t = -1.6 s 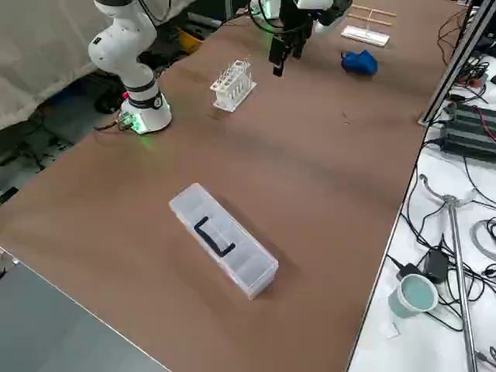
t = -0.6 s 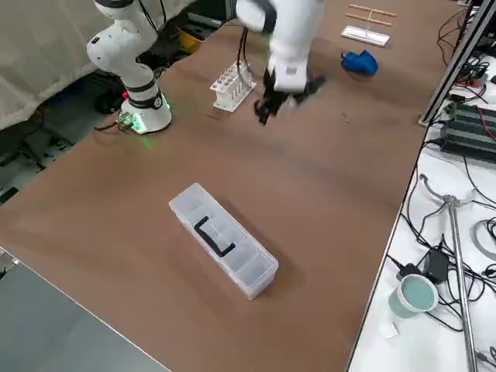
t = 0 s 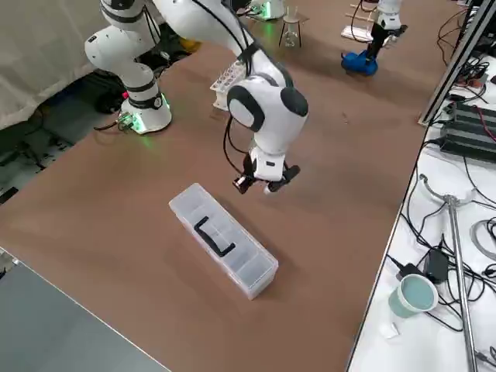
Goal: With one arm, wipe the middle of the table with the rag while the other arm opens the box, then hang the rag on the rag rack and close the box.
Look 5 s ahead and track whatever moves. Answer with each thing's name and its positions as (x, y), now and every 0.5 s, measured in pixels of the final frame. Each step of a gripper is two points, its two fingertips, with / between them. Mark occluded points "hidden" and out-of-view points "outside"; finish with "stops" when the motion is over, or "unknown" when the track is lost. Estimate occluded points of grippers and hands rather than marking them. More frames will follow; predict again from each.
blue rag: (360, 63) (356, 67) (352, 72) (344, 82) (336, 93) (332, 98) (328, 103) (330, 106) (342, 107) (347, 103) (347, 95)
clear plastic box with black handle: (224, 240) (224, 240) (222, 241) (214, 247) (206, 252) stops
left gripper: (239, 192)/(243, 190) (235, 208)/(239, 205) (226, 224)/(230, 221) (199, 242)/(203, 240) (173, 260)/(177, 258) (192, 230)/(195, 228) (210, 200)/(214, 197) (229, 167)/(237, 161) (246, 133)/(266, 115) (252, 111)/(277, 90) (252, 100)/(276, 80)
right gripper: (366, 64)/(369, 63) (363, 70)/(366, 69) (359, 77)/(362, 75) (349, 85)/(352, 84) (339, 94)/(343, 92) (337, 95)/(341, 94) (335, 97)/(339, 95) (338, 96)/(342, 95) (349, 93)/(353, 91) (355, 88)/(358, 86) (356, 82)/(360, 81)

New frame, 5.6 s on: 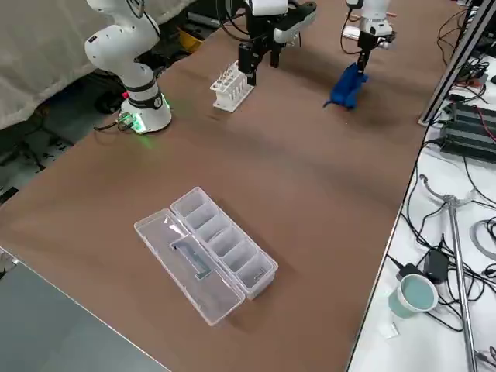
blue rag: (347, 87) (360, 58) (373, 30) (381, 11) (381, 9) (381, 9) (380, 11) (380, 13) stops
clear plastic box with black handle: (206, 255) (206, 255) (206, 255) (206, 255) (206, 255) (206, 255) (207, 254) (207, 254) (221, 239) (227, 234) (225, 237)
left gripper: (251, 85)/(274, 67) (234, 102)/(256, 85) (218, 118)/(238, 103) (188, 149)/(203, 137) (140, 203)/(144, 196) (118, 239)/(115, 235) (136, 246)/(133, 242) (154, 253)/(151, 250) (187, 236)/(185, 233) (204, 226)/(202, 223) (208, 223)/(206, 220)
right gripper: (359, 75)/(362, 74) outside outside outside outside outside outside (388, 4)/(391, 5) stops

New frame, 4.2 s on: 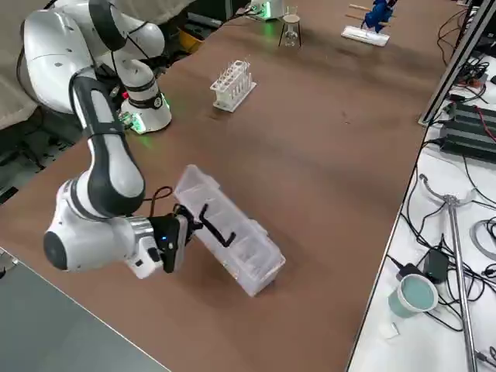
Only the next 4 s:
left gripper: (202, 227)/(200, 224) (206, 225)/(203, 222) (209, 223)/(207, 219) (218, 202)/(216, 198) (239, 170)/(239, 166) (267, 140)/(270, 137) (269, 118)/(278, 110) (270, 95)/(286, 82) (272, 73)/(294, 54)

